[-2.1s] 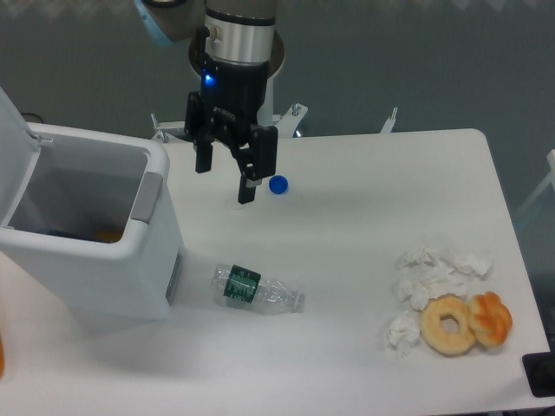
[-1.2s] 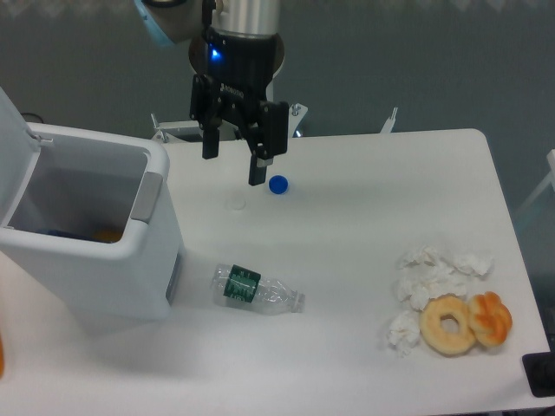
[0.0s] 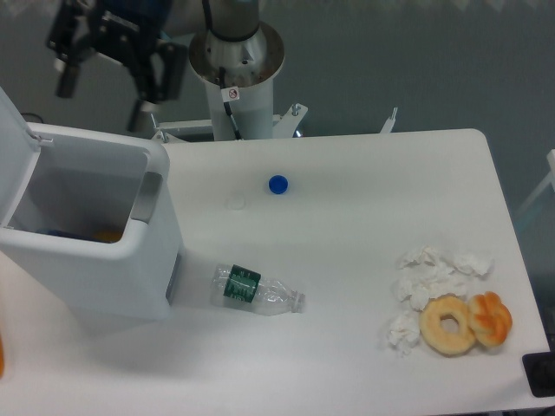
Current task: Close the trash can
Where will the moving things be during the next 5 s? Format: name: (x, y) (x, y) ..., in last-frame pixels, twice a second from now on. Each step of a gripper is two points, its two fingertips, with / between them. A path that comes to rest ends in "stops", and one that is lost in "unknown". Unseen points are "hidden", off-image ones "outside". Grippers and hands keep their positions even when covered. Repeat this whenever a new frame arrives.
white trash can lid: (9, 151) (9, 151) (9, 151) (9, 151) (9, 151) (9, 151) (9, 151) (10, 145) (19, 149) (29, 157) (40, 169)
gripper: (122, 130)/(57, 97) (31, 96)/outside outside outside outside outside outside outside outside (8, 133)/outside (34, 149)/outside

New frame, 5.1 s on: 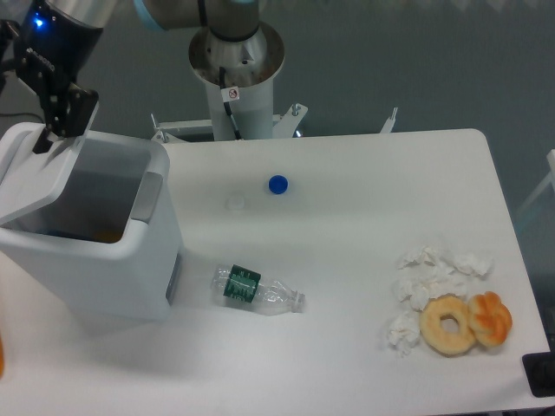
white trash can lid: (41, 171) (45, 172) (50, 174) (53, 176) (55, 177) (57, 179) (59, 181) (60, 183) (62, 185) stops
gripper: (37, 151)/outside (61, 166)/(13, 123) (74, 170)/(25, 127) (88, 174)/(38, 133) (94, 177)/(42, 136) (97, 180)/(45, 140) (100, 185)/(49, 145) (103, 191)/(52, 151) (108, 196)/(57, 157) (108, 200)/(58, 161) (109, 202)/(59, 163)

